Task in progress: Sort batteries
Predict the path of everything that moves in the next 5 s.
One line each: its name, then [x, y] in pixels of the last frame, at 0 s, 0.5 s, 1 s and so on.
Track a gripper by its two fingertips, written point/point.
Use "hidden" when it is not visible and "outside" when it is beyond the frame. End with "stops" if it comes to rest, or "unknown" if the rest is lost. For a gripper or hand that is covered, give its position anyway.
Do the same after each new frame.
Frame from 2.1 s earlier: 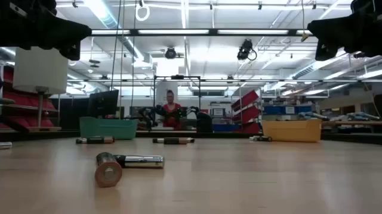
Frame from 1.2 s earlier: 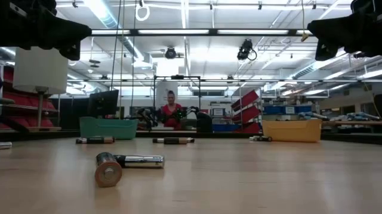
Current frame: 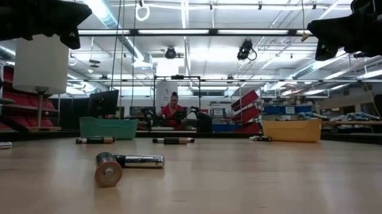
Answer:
black and copper battery: [175, 141] [175, 141] [175, 141] [175, 141] [175, 141] [175, 141] [175, 141] [175, 141] [175, 141] [177, 140] [172, 131]
robot's left gripper: [92, 10]/[89, 7] [100, 29]/[99, 24] [97, 30]/[96, 26] [96, 24]/[95, 20] [112, 15]/[112, 11] [138, 50]/[139, 47] [173, 105]/[176, 100] [181, 132]/[185, 131] [180, 141]/[183, 141] [186, 153]/[187, 153] [189, 125]/[190, 124]
robot's right gripper: [311, 25]/[308, 27] [310, 26]/[307, 28] [322, 6]/[321, 8] [294, 17]/[294, 17] [258, 23]/[258, 24] [240, 27]/[241, 31] [239, 19]/[240, 26] [240, 18]/[241, 25] [241, 15]/[242, 22] stops

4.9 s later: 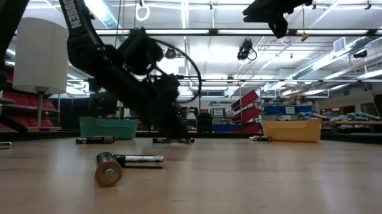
black and copper battery: [177, 136] [145, 99] hidden hidden hidden hidden hidden hidden hidden hidden hidden
black and copper battery: [100, 140] [100, 140] [100, 140] [100, 140] [100, 140] [100, 140] [100, 140] [100, 140] [100, 140] [104, 140] [105, 129]
robot's left gripper: [188, 134]/[190, 134] [148, 100]/[150, 100] [113, 120]/[121, 121] [124, 93]/[128, 90] [117, 106]/[119, 103] [113, 125]/[114, 123] [113, 134]/[116, 132] [106, 146]/[107, 147] [107, 147]/[106, 148] [112, 143]/[111, 144] [122, 132]/[123, 132]
robot's right gripper: [243, 14]/[244, 20] [241, 13]/[242, 18] [235, 13]/[235, 18] [234, 11]/[235, 16] stops

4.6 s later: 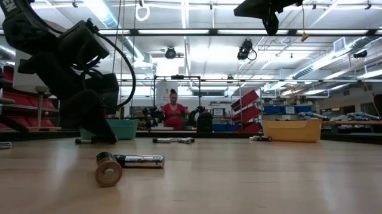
black and copper battery: [104, 140] [105, 126] [105, 112] hidden hidden hidden hidden hidden hidden hidden hidden
robot's left gripper: [115, 141]/[115, 141] [123, 126]/[123, 127] [112, 98]/[113, 100] [106, 104]/[110, 108] [142, 79]/[146, 76] [155, 85]/[161, 78] [164, 76]/[170, 71] [169, 69]/[176, 62] [173, 62]/[180, 53] stops
robot's right gripper: [234, 12]/[234, 14] [234, 12]/[234, 14] [234, 13]/[234, 15] [233, 11]/[233, 13] [237, 34]/[238, 36] [302, 83]/[300, 90] outside outside outside outside outside

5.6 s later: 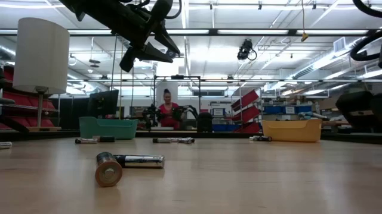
robot's left gripper: [173, 61]/[180, 52] [173, 61]/[180, 52] [174, 60]/[181, 51] [175, 60]/[181, 51] [174, 63]/[180, 54] [174, 63]/[181, 54] [173, 64]/[180, 55] [174, 64]/[180, 54] [133, 43]/[135, 25] outside [41, 18]/outside
robot's right gripper: outside outside [347, 158]/[344, 157] [308, 140]/[306, 139] [269, 113]/[268, 113] [284, 99]/[285, 99] [290, 105]/[294, 104] [279, 84]/[280, 89] [296, 51]/[288, 60] [247, 33]/[235, 44] [163, 97]/[161, 106]

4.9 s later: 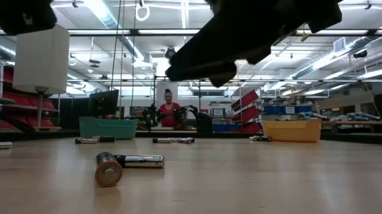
silver and black battery: [138, 161] [138, 161] [138, 161] [136, 159] [135, 157] [160, 131] [184, 105] [258, 96] hidden hidden hidden
robot's left gripper: [47, 20]/outside [31, 14]/outside [33, 16]/outside [34, 16]/outside [34, 16]/outside [57, 15]/outside [114, 15]/outside [142, 26]/[149, 11] [149, 28]/[157, 14] [150, 29]/[157, 15] [155, 35]/[162, 23]
robot's right gripper: [174, 69]/[170, 79] [135, 140]/[140, 139] [139, 157]/[143, 153] [158, 168]/[158, 164] [156, 166]/[156, 164] [160, 154]/[160, 153] [196, 101]/[195, 101] [263, 95]/[263, 94] [286, 108]/[287, 106] [261, 89]/[263, 90] [228, 38]/[229, 44]

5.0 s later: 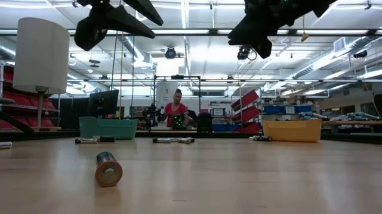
black and copper battery: [107, 169] [107, 169] [107, 169] [107, 169] [107, 169] [108, 169] [110, 169] [111, 169] [120, 168] [133, 167] [150, 165]
robot's left gripper: [155, 35]/[162, 23] outside [166, 27]/[170, 17] [164, 68]/[172, 61] [158, 69]/[166, 61] [156, 68]/[164, 60] [156, 67]/[165, 58] [160, 63]/[168, 53] stops
robot's right gripper: [228, 38]/[229, 44] [221, 38]/[224, 44] [211, 77]/[213, 82] [191, 110]/[190, 112] [184, 125]/[187, 127] [188, 127]/[191, 128] [182, 130]/[186, 131] [181, 144]/[185, 144] [188, 154]/[189, 154] [204, 142]/[204, 142] [233, 115]/[233, 115]

